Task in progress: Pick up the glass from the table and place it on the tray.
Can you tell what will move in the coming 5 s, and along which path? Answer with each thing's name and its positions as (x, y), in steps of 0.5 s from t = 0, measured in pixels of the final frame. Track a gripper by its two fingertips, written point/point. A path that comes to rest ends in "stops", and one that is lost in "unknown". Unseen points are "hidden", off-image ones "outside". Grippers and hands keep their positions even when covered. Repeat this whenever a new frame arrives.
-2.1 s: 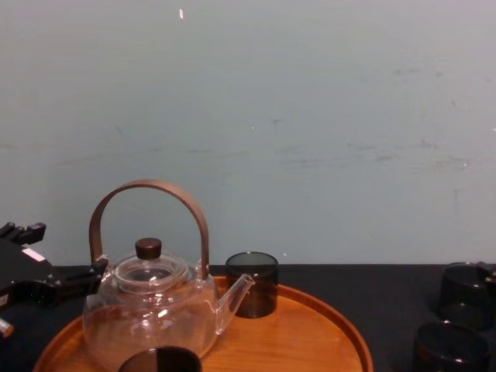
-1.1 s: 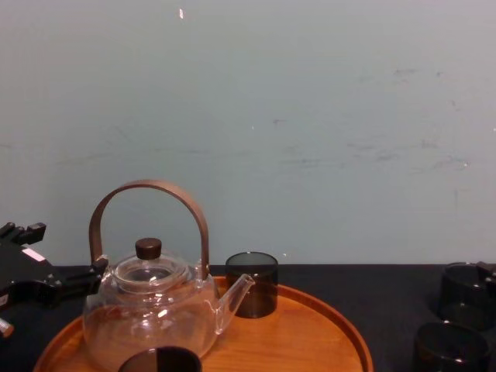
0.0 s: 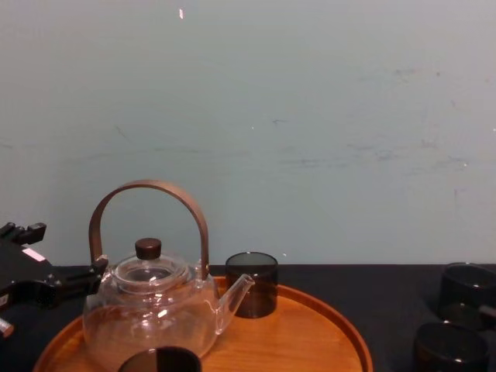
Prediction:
smoky glass cup: (451, 361) (451, 361) (451, 361) (451, 361) (451, 361) (448, 358) (446, 356) (445, 355) (436, 350) (409, 334) (382, 319)
right gripper: (483, 315)/(494, 281) (471, 354)/(494, 318) (467, 370)/(494, 336) outside outside outside (418, 370)/(465, 339) (409, 369)/(454, 336) (400, 363)/(444, 332) (374, 348)/(418, 314) (348, 332)/(391, 296)

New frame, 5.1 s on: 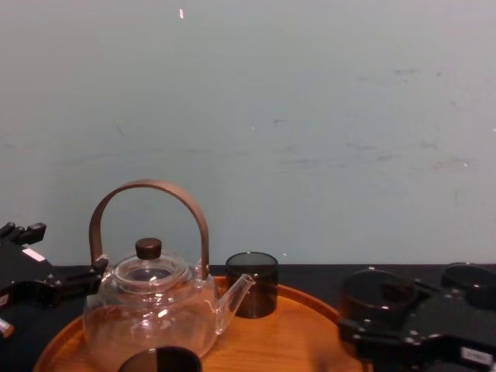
smoky glass cup: (377, 315) (319, 328) (272, 342) (264, 355) (253, 364) (249, 368) stops
right gripper: (343, 329)/(386, 292) (285, 348)/(330, 305) (237, 367)/(283, 318) (229, 370)/(276, 331) (219, 370)/(264, 341) (214, 370)/(260, 349) (212, 370)/(258, 356) (211, 370)/(260, 356) (225, 370)/(275, 354) (243, 370)/(294, 351) (279, 370)/(328, 351)

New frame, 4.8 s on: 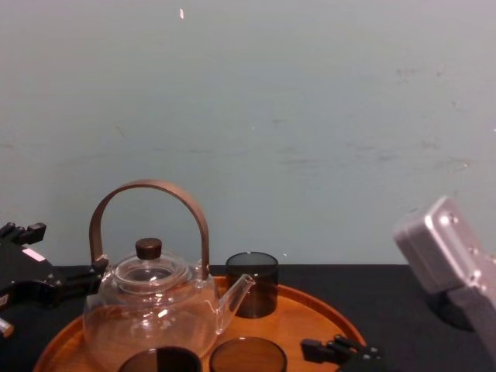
right gripper: (254, 370)/(305, 350) (317, 370)/(363, 353) (402, 370)/(449, 322) (458, 342)/(482, 301) outside (483, 306)/(494, 275) (469, 302)/(494, 273) (453, 294)/(494, 270) (442, 288)/(488, 268) (439, 285)/(485, 267) (440, 284)/(484, 267)

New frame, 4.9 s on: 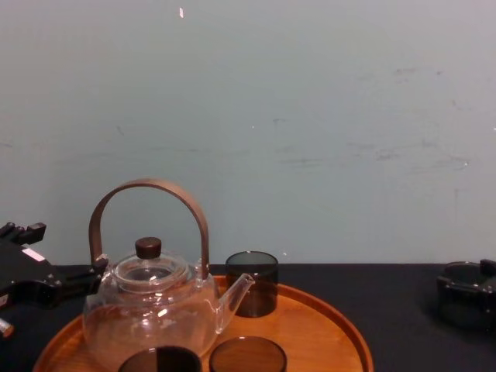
smoky glass cup: (469, 296) (469, 296) (469, 296) (469, 296) (469, 296) (466, 295) (450, 281) (401, 260) (361, 269) (331, 285) (313, 296)
right gripper: (440, 284)/(484, 267) (440, 284)/(484, 267) (440, 284)/(484, 267) (440, 284)/(484, 267) (440, 284)/(484, 267) (438, 284)/(482, 267) (425, 271)/(467, 251) (375, 250)/(418, 227) (335, 260)/(377, 236) (306, 277)/(347, 249) (288, 289)/(329, 260)

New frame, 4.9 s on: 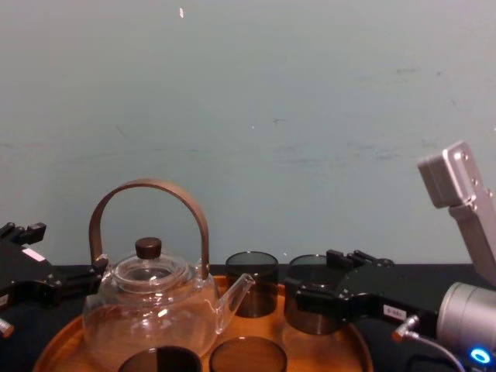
smoky glass cup: (315, 295) (308, 303) (302, 312) (296, 319) stops
right gripper: (289, 288)/(330, 258) (282, 297)/(322, 267) (274, 306)/(315, 276) (268, 312)/(308, 282) (264, 316)/(305, 284) (264, 317)/(307, 284) (268, 307)/(313, 275) (284, 288)/(330, 257) (328, 265)/(375, 233) (407, 258)/(458, 228) (451, 261)/(494, 231)

